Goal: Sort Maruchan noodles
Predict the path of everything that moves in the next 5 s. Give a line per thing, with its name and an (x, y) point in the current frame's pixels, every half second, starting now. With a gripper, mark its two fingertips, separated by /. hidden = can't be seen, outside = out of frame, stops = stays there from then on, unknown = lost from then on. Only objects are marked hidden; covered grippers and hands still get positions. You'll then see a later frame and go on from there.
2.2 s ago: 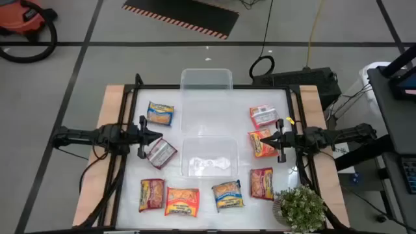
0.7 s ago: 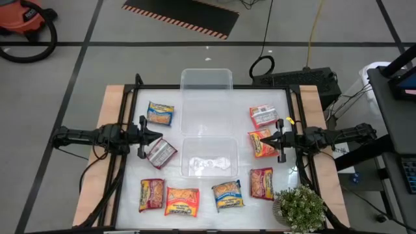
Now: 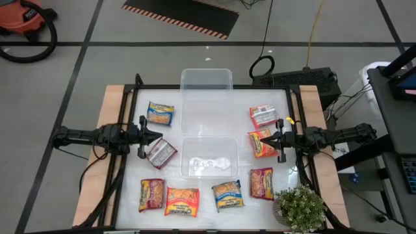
robot's left gripper: (163, 135)/(163, 136) (163, 135)/(163, 136) (163, 135)/(163, 136) (163, 135)/(163, 136) (163, 135)/(163, 136) (163, 135)/(163, 136) (163, 135)/(163, 136) (162, 133)/(162, 134) (158, 124)/(158, 124) (170, 117)/(170, 117) (181, 127)/(181, 127)
robot's right gripper: (260, 141)/(260, 141) (260, 141)/(260, 141) (260, 141)/(260, 141) (260, 141)/(260, 141) (261, 138)/(261, 138) (266, 123)/(266, 123) (261, 113)/(261, 113) (263, 128)/(263, 128) (270, 142)/(271, 141) (274, 152)/(277, 146) (277, 157)/(280, 147)

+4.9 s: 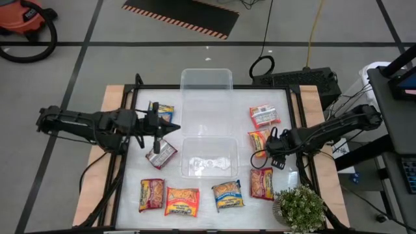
orange ramen packet: (263, 143) (263, 143) (262, 143) (260, 141) (255, 133) (250, 122) (248, 109) (245, 109) (235, 114) (224, 118) (221, 118)
robot's left gripper: (181, 127)/(181, 127) (181, 127)/(181, 127) (181, 127)/(181, 127) (181, 127)/(181, 127) (181, 127)/(181, 127) (181, 126)/(181, 126) (181, 123)/(181, 124) (192, 115)/(193, 120) (202, 109)/(206, 122) (207, 113)/(210, 127) (211, 113)/(215, 126)
robot's right gripper: (277, 157)/(280, 147) (272, 158)/(275, 149) (272, 155)/(273, 151) (270, 152)/(270, 152) (263, 139)/(263, 139) (257, 121)/(257, 121) (257, 107)/(257, 107) (254, 109)/(254, 109) (244, 114)/(244, 114) (233, 116)/(233, 116) (231, 116)/(231, 116)

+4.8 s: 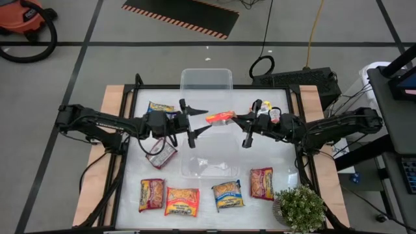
orange ramen packet: (221, 118) (221, 118) (221, 118) (220, 116) (216, 108) (205, 81) (199, 63) (199, 59) (201, 66) (200, 73) (197, 80)
robot's left gripper: (209, 112)/(212, 126) (214, 113)/(218, 126) (215, 117)/(217, 123) (215, 117)/(217, 122) (209, 111)/(211, 116) (200, 89)/(203, 93) (190, 63)/(194, 66) (195, 65)/(198, 68) (198, 73)/(201, 76) (195, 78)/(199, 81) (192, 80)/(197, 83)
robot's right gripper: (230, 116)/(230, 116) (230, 116)/(230, 116) (230, 116)/(230, 116) (232, 115)/(233, 112) (246, 113)/(251, 103) (249, 111)/(254, 102) (252, 106)/(258, 97) (252, 106)/(258, 97) (251, 107)/(258, 98) (251, 107)/(258, 98) (250, 112)/(256, 102)

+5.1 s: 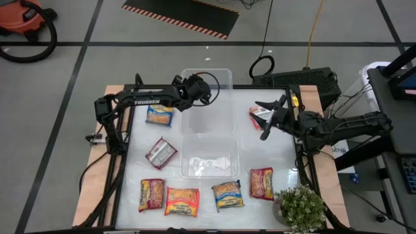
robot's left gripper: (191, 80)/(198, 83) (196, 81)/(204, 86) (189, 75)/(195, 79) (192, 81)/(194, 83) (197, 85)/(199, 87) (187, 72)/(190, 74) (186, 79)/(188, 81) (190, 85)/(192, 87) (213, 89)/(214, 91) (200, 81)/(202, 83) (197, 83)/(199, 85)

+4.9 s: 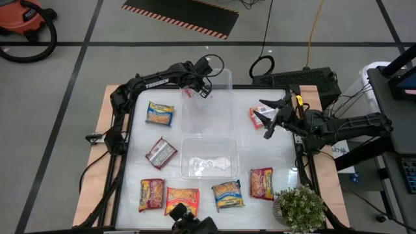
red and white ramen packet: (265, 116) (265, 116) (265, 116) (265, 116) (265, 116) (263, 116) (261, 117) (259, 114) (258, 111) (256, 107) (251, 108)
robot's left gripper: (196, 83)/(198, 85) (200, 78)/(202, 81) (195, 97)/(196, 100) (184, 113)/(186, 116) (184, 119)/(185, 122) (184, 119)/(185, 122) (185, 118)/(186, 121) (187, 117)/(188, 121) (193, 112)/(194, 116) (208, 102)/(210, 112) (217, 97)/(218, 106)
robot's right gripper: (254, 111)/(259, 101) (253, 113)/(259, 104) (257, 118)/(262, 110) (257, 130)/(260, 121) (257, 128)/(260, 120) (258, 128)/(258, 126) (253, 123)/(253, 123) (257, 111)/(257, 111) (259, 107)/(259, 107) (258, 102)/(258, 102) (259, 92)/(259, 92)

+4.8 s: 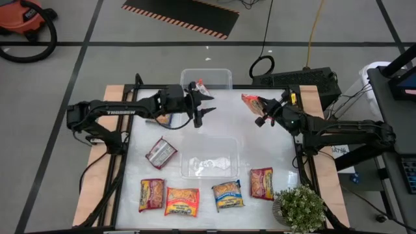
red and white ramen packet: (254, 105) (247, 113) (241, 120) (241, 120) (241, 120) (243, 118) (246, 113) (249, 107) (248, 99) (245, 98) (239, 99)
robot's left gripper: (214, 98)/(215, 108) (223, 96)/(224, 107) (213, 99)/(215, 110) (213, 96)/(215, 107) (213, 99)/(215, 110) (214, 100)/(215, 111) (215, 105)/(216, 116) (218, 111)/(219, 122) (226, 105)/(226, 118) (227, 89)/(231, 108) (231, 88)/(235, 105)
robot's right gripper: (258, 97)/(258, 97) (259, 90)/(259, 90) (252, 110)/(253, 108) (250, 131)/(253, 126) (248, 132)/(252, 125) (250, 125)/(250, 124) (253, 110)/(253, 110) (258, 101)/(258, 101) (258, 92)/(258, 92) (255, 90)/(255, 90) (249, 91)/(249, 91)

